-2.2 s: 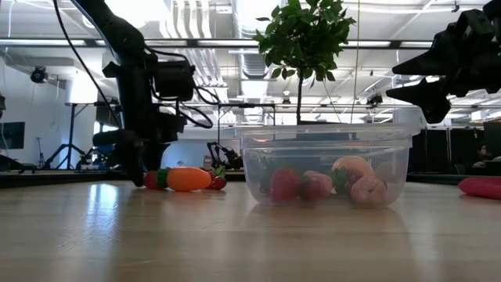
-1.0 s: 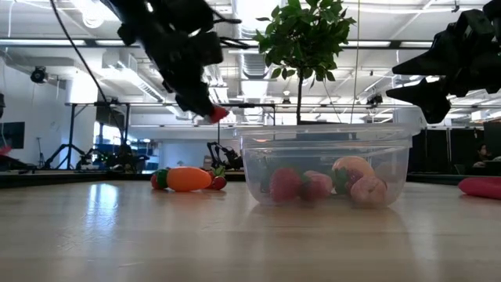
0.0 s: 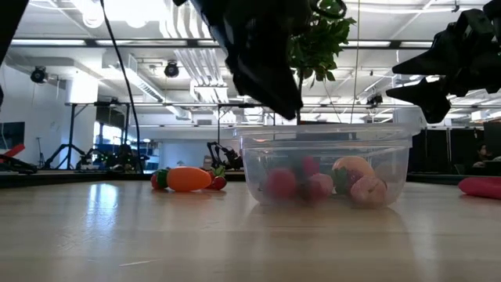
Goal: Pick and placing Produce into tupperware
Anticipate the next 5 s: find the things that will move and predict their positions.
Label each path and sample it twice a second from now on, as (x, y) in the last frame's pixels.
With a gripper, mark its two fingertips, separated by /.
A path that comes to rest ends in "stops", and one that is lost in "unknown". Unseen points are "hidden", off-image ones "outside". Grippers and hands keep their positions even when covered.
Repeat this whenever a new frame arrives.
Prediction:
orange toy carrot: (185, 179) (185, 179) (185, 179) (185, 179) (185, 179) (197, 159) (253, 119) (309, 93) (322, 141) (327, 160) (327, 160)
round red strawberry: (280, 184) (276, 184) (272, 184) stops
robot's left gripper: (296, 108)/(302, 98) (188, 130)/(179, 129) (192, 151)/(182, 154) (201, 156)/(191, 159) (198, 177)/(186, 181) (195, 177)/(188, 180) (252, 71)/(246, 58) (313, 80)/(316, 64) (217, 107)/(215, 101) (168, 149)/(157, 152) (172, 166)/(162, 172)

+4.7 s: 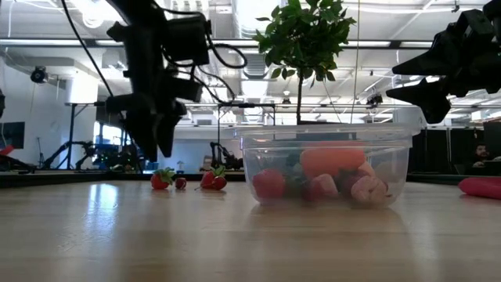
small strawberry: (161, 179) (161, 179) (161, 179) (167, 172) (200, 144) (239, 153) (279, 162) stops
robot's left gripper: (172, 156)/(159, 161) (173, 169)/(164, 174) (171, 180)/(161, 184) (168, 182)/(163, 185) (206, 129)/(203, 125) (269, 85)/(266, 75) (242, 111)/(238, 104) (171, 159)/(187, 155) (181, 176)/(198, 173) (174, 188)/(186, 188) (181, 187)/(187, 187)

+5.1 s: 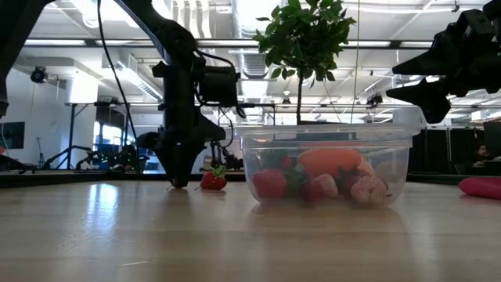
dark red cherry: (179, 183) (240, 117) hidden hidden hidden hidden hidden hidden hidden hidden hidden
large leafy strawberry: (212, 179) (212, 179) (212, 179) (212, 179) (212, 179) (212, 179) (211, 177) (218, 167) (261, 129) (303, 91) (300, 154)
robot's left gripper: (181, 187)/(187, 187) (236, 125)/(241, 118) (307, 95)/(314, 82) (227, 113)/(234, 103) (210, 150)/(204, 153) (219, 169)/(211, 172) (223, 179)/(216, 183) (223, 165)/(220, 167) (274, 56)/(270, 46) (311, 88)/(315, 72) (299, 97)/(307, 79)

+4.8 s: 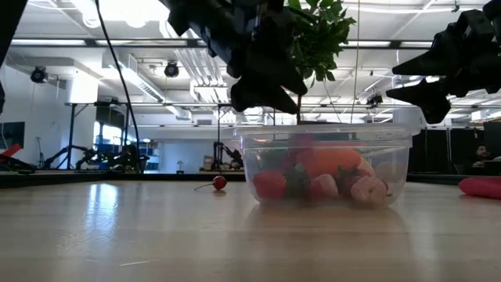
large leafy strawberry: (301, 149) (299, 162) (297, 168) stops
red cherry with stem: (219, 183) (219, 183) (219, 183) (219, 183) (216, 183) (210, 183) (210, 183) (242, 139) hidden hidden hidden
robot's left gripper: (298, 99)/(304, 82) (235, 127)/(237, 120) (225, 161)/(228, 158) (219, 174)/(226, 169) (215, 175)/(227, 172) (208, 187)/(223, 184) (212, 186)/(222, 184) (232, 168)/(236, 166) (318, 71)/(321, 62) (303, 75)/(317, 42) (216, 3)/outside

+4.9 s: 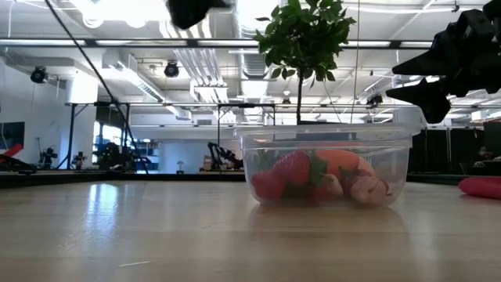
robot's left gripper: outside outside (162, 56)/(148, 32) (156, 80)/(145, 58) (165, 85)/(157, 58) (157, 19)/outside (149, 17)/outside outside outside outside outside

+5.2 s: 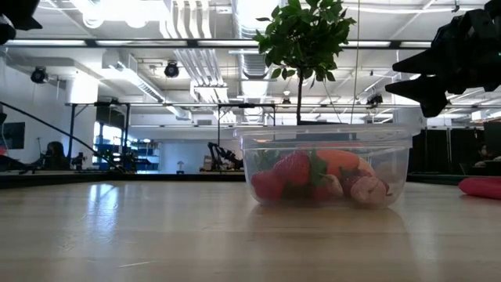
robot's left gripper: outside outside outside outside (114, 16)/outside (118, 30)/(95, 5) (122, 60)/(100, 37) stops

